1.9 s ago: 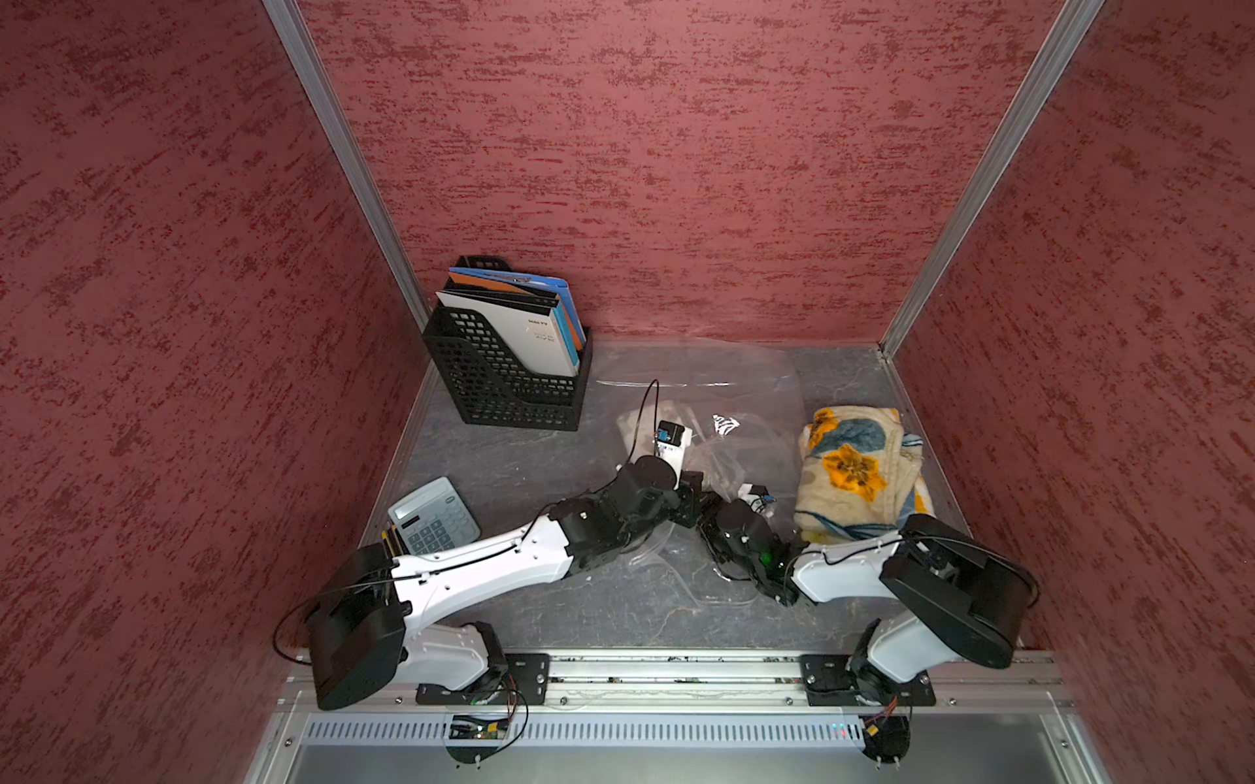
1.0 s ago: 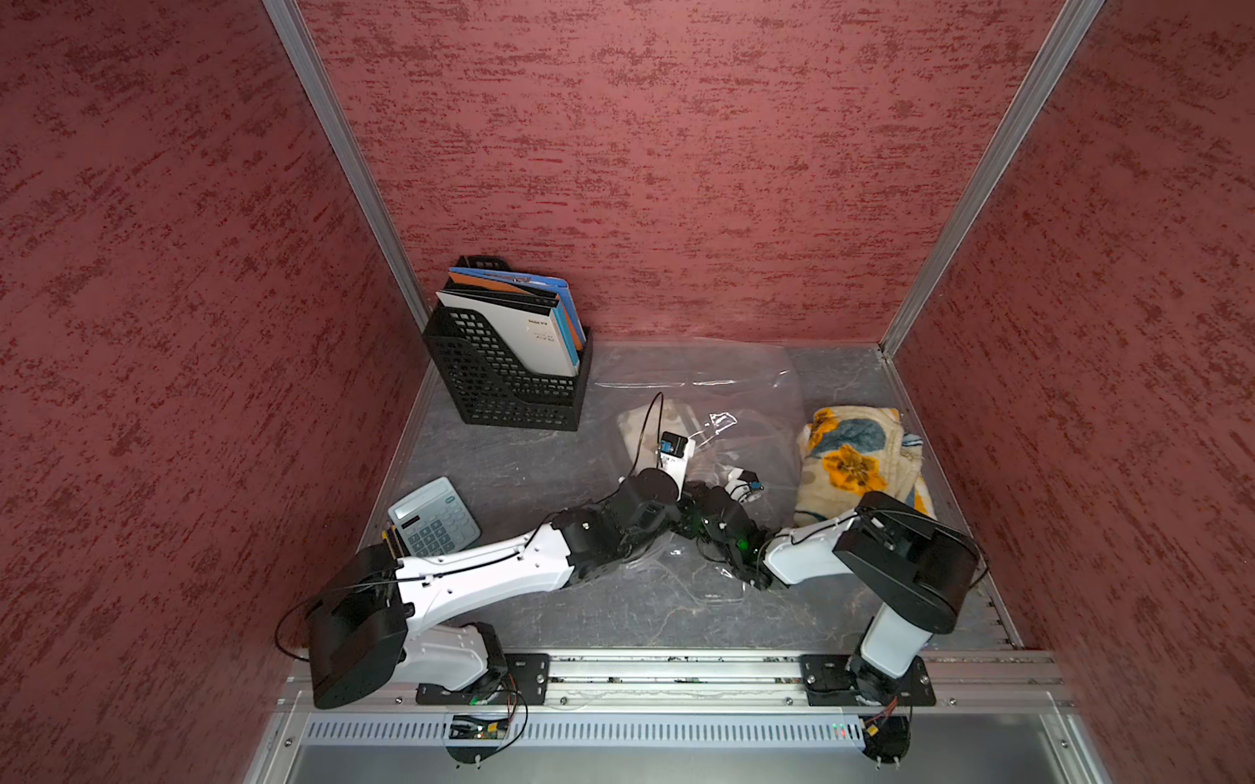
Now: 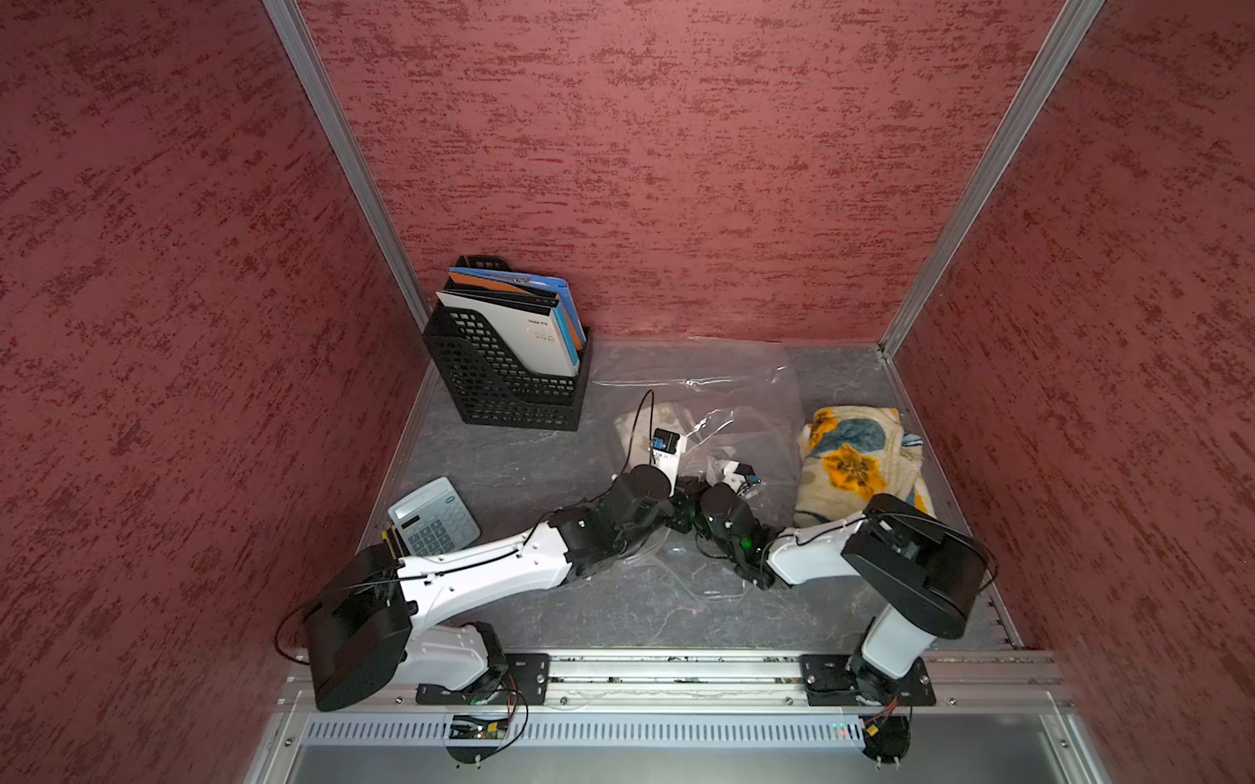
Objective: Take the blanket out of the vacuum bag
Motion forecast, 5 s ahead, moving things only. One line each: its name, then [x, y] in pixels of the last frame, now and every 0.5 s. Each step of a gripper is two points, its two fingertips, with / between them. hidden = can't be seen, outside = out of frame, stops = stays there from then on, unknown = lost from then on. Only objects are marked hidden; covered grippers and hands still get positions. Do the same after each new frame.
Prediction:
white patterned blanket: [661, 441] [684, 472] [713, 484] [738, 482] [768, 433] [834, 393] [898, 358] [909, 365] [893, 387] [879, 423] [866, 451]
robot's left gripper: [697, 481]/[697, 482] [697, 467]/[698, 467] [694, 455]/[695, 455] [683, 453]/[683, 453] [673, 453]/[674, 453] [664, 461]/[665, 461] [666, 463]/[667, 463] [667, 465]/[668, 465] stops
robot's right gripper: [679, 482]/[679, 482] [704, 493]/[704, 494] [723, 483]/[723, 484] [748, 469]/[749, 470] [791, 420]/[792, 420] [856, 358]/[856, 359] [918, 323]/[918, 324] [923, 334]/[923, 335] [913, 362]/[914, 363] [904, 427]/[904, 428] [873, 490]/[882, 507]

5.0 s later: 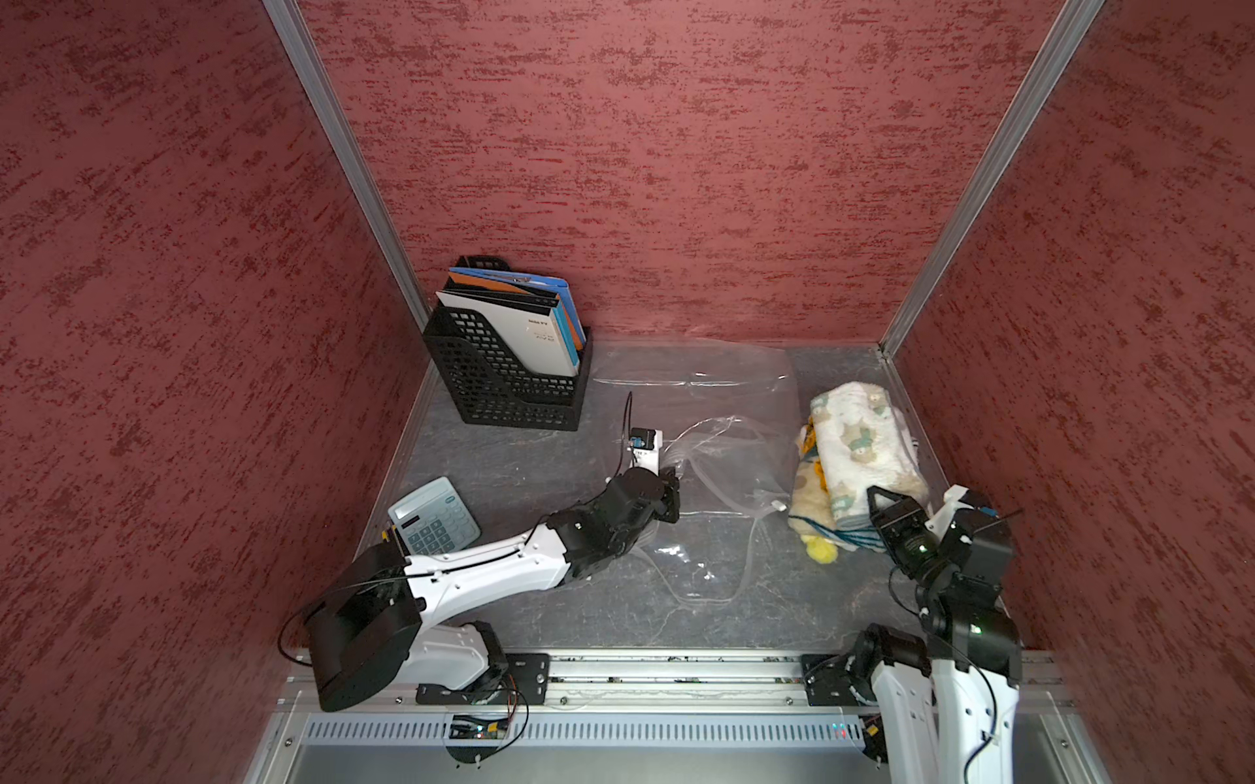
robot's left gripper: [674, 471]/[674, 471] [684, 469]/[685, 469] [638, 495]/[685, 503] [617, 474]/[670, 493] [600, 419]/[649, 422] [616, 427]/[663, 432] [611, 440]/[657, 444] [605, 439]/[651, 444] [573, 411]/[623, 417] [495, 434]/[547, 431] [473, 453]/[522, 445]
robot's right gripper: [872, 491]/[882, 511] [884, 488]/[911, 523] [865, 472]/[865, 473] [789, 415]/[790, 416] [724, 420]/[725, 420] [703, 516]/[703, 516] [676, 495]/[676, 495] [676, 490]/[684, 488] [668, 436]/[710, 418] [727, 414]/[773, 400] [771, 433]/[818, 419]

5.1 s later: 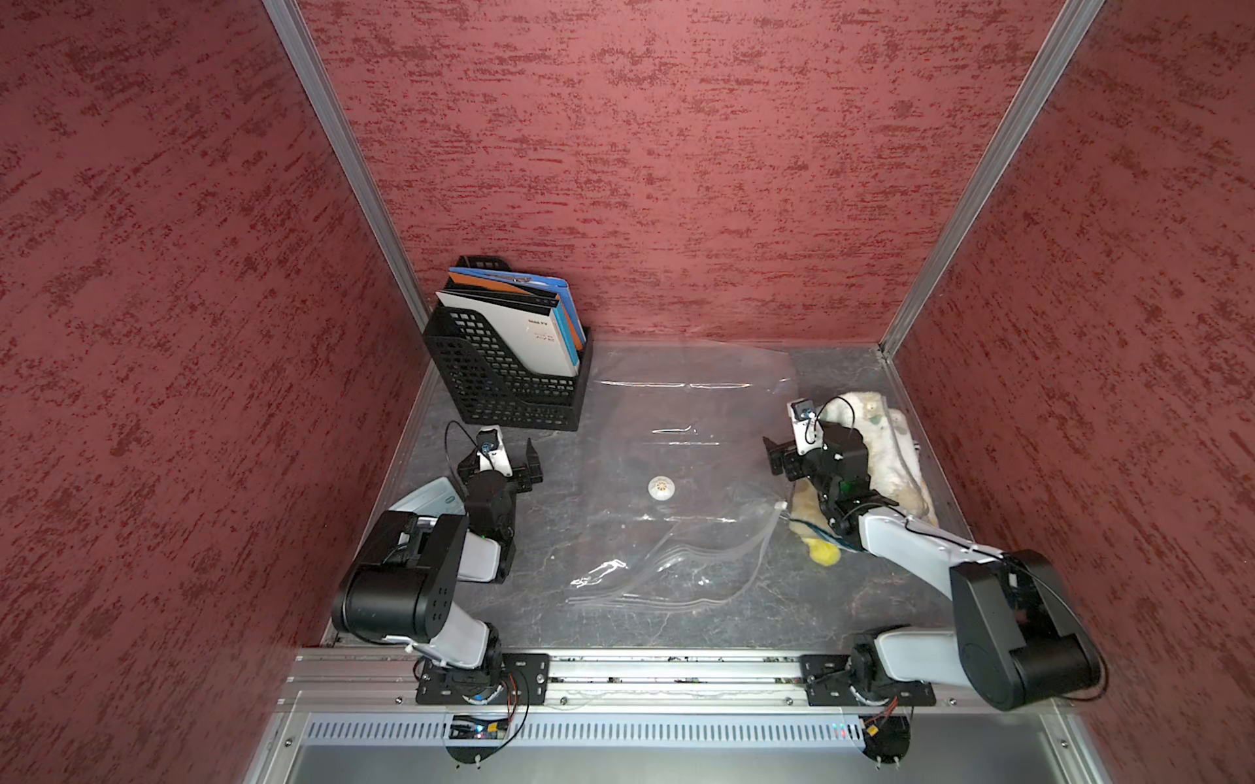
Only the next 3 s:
beige blanket with orange flowers: [861, 484] [863, 486] [874, 488] [883, 487] stops
robot's right gripper: [769, 437]/[814, 423] [772, 433]/[817, 420] [793, 432]/[840, 426] [799, 436]/[847, 437] stops

